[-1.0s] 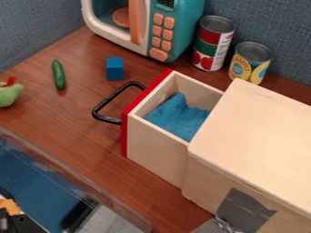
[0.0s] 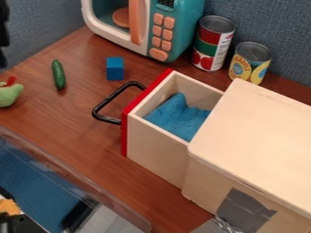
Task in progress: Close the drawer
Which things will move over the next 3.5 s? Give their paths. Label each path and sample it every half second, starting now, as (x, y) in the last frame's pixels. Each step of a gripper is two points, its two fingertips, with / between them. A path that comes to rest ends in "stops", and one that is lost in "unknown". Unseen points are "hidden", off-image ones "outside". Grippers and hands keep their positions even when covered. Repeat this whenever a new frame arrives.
red-fronted wooden drawer with black handle: (166, 124) (166, 124) (166, 124) (179, 130) (191, 136) (203, 142) (215, 148) (227, 154)
black robot gripper: (3, 67)/(7, 45) (32, 84)/(47, 61) (61, 102)/(78, 79) (82, 114)/(100, 91) (104, 127)/(123, 103) (121, 135)/(141, 109) (119, 124)/(141, 94) (117, 113)/(140, 79)

